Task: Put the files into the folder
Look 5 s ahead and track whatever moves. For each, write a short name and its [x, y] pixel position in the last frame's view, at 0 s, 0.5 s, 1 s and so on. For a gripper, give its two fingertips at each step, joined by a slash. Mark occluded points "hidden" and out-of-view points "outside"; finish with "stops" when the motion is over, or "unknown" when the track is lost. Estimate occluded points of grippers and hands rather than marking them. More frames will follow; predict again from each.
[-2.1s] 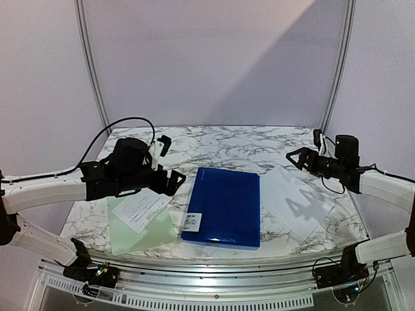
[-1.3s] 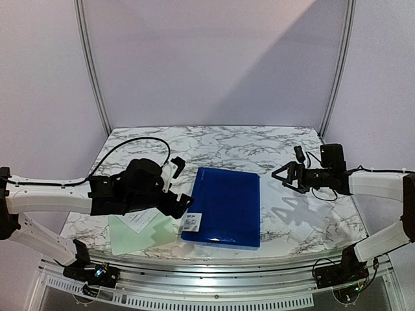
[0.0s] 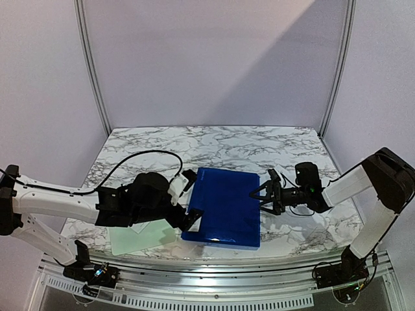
blue folder: [224, 207] [224, 207] [225, 205] [225, 201] [225, 200] [225, 200] [222, 199] [219, 195] [216, 192] [209, 192] [208, 193]
robot's left gripper: [183, 194]/[203, 213] [185, 195]/[205, 215] [200, 199]/[218, 225] [219, 201]/[235, 233] [244, 207]/[258, 238] [248, 204]/[260, 228] [249, 207]/[250, 210] [239, 196]/[239, 196] [216, 169]/[216, 169] [194, 161]/[194, 161] [170, 159]/[170, 159]
robot's right gripper: [250, 195]/[257, 206] [247, 196]/[252, 206] [240, 185]/[246, 192] [233, 175]/[240, 182] [231, 177]/[242, 184] [232, 178]/[243, 185] [233, 179]/[244, 188] [231, 165]/[250, 175] [241, 153]/[262, 158] [242, 156]/[258, 160] [238, 160]/[252, 164]

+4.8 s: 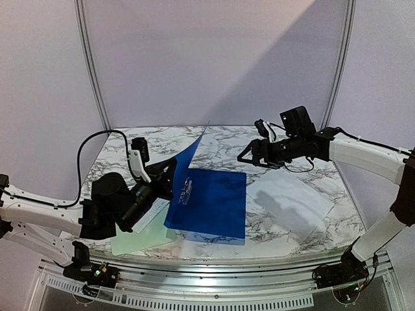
blue folder: [204, 193] [215, 194] [212, 197] [210, 198] [205, 199] [205, 200] [206, 201] [205, 202] stops
robot's left gripper: [176, 160]/[176, 160] [167, 158]/[167, 158] [154, 164]/[154, 164] [136, 180]/[136, 180] [122, 194]/[127, 190] [101, 186]/[122, 169] [102, 182]/[127, 170] [127, 160]/[155, 161] [172, 192]/[194, 205] [185, 209]/[205, 224] [194, 209]/[214, 226]
robot's right gripper: [239, 158]/[253, 162] [238, 160]/[252, 165] [236, 174]/[248, 177] [233, 180]/[245, 183] [229, 177]/[242, 180] [222, 176]/[234, 180] [189, 183]/[197, 185] [189, 188]/[197, 189] [193, 185]/[201, 186] [208, 170]/[219, 172] [273, 163]/[293, 170]

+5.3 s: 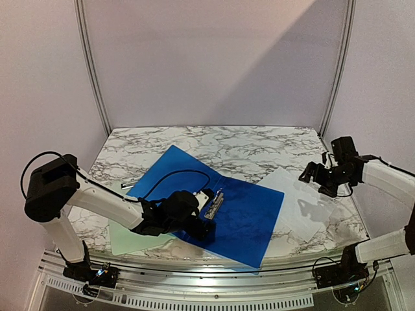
blue folder: [206, 205] [206, 205] [206, 205] [206, 205] [206, 205] [206, 205] [206, 203] [206, 203] [207, 199] [209, 192] [214, 193]
blank white paper sheet: [294, 203] [294, 203] [294, 203] [294, 203] [293, 203] [292, 202] [300, 189] [311, 173] [304, 173] [297, 159] [311, 150]
robot's left gripper: [195, 209]/[214, 226] [193, 208]/[214, 225] [193, 208]/[213, 224] [193, 208]/[213, 224] [194, 208]/[215, 224] [195, 207]/[215, 224] [201, 203]/[219, 216] [211, 199]/[220, 204] [220, 191]/[226, 193] [222, 180]/[226, 180] [224, 178]/[232, 179]
robot's right gripper: [300, 177]/[318, 189] [327, 186]/[338, 204] [330, 194]/[335, 211] [331, 194]/[333, 208] [329, 199]/[331, 208] [329, 206]/[329, 206] [338, 184]/[338, 184] [349, 161]/[349, 161] [341, 164]/[341, 165] [321, 174]/[321, 174] [342, 138]/[343, 138]

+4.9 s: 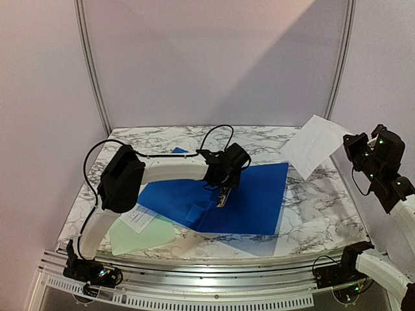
blank white paper sheet: [314, 145] [301, 166] [290, 176] [274, 189] [263, 194] [260, 194] [258, 194] [256, 196] [255, 198] stops
robot's left gripper: [224, 178]/[231, 179] [223, 180]/[237, 182] [220, 177]/[239, 180] [222, 172]/[240, 176] [226, 167]/[244, 171] [226, 167]/[244, 171] [224, 172]/[241, 176] [220, 177]/[236, 182] stops
robot's right gripper: [345, 136]/[345, 136] [335, 143]/[335, 143] [314, 194]/[314, 194] [300, 207]/[300, 208] [284, 216]/[286, 217] [277, 220]/[277, 220] [273, 222]/[274, 222] [273, 225]/[273, 225] [270, 231]/[270, 231] [265, 230]/[265, 231] [262, 229]/[264, 231]

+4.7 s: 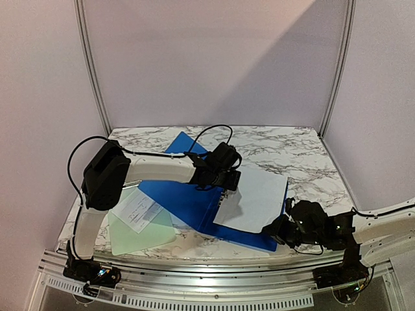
robot's left gripper: [219, 175]/[236, 180] [218, 175]/[235, 180] [219, 175]/[235, 180] [218, 172]/[234, 177] [211, 163]/[228, 167] [202, 161]/[219, 166] [194, 165]/[211, 170] [193, 171]/[210, 176] [197, 171]/[213, 176] stops
robot's right gripper: [263, 229]/[263, 229] [260, 227]/[266, 231] [254, 232]/[270, 238] [247, 211]/[265, 212] [251, 181]/[267, 184] [239, 165]/[251, 171] [225, 164]/[236, 171] [224, 170]/[234, 177] [223, 172]/[232, 179] [221, 170]/[230, 178] [218, 165]/[226, 174]

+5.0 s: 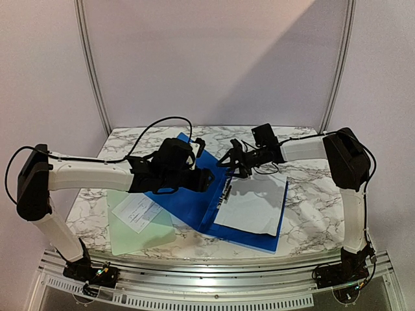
robot's left gripper: [197, 173]/[213, 178] [195, 174]/[211, 178] [194, 176]/[210, 181] [194, 177]/[210, 181] [194, 177]/[210, 181] [194, 177]/[210, 181] [194, 177]/[210, 181] [194, 177]/[210, 181] [194, 176]/[210, 181] [192, 178]/[208, 182] [187, 179]/[203, 183]
robot's right gripper: [217, 165]/[225, 173] [212, 169]/[221, 177] [220, 166]/[233, 173] [221, 169]/[234, 175] [221, 171]/[234, 177] [219, 172]/[231, 178] [218, 173]/[230, 179] [215, 174]/[226, 180] [208, 180]/[219, 185] [203, 180]/[215, 185] [210, 174]/[220, 175]

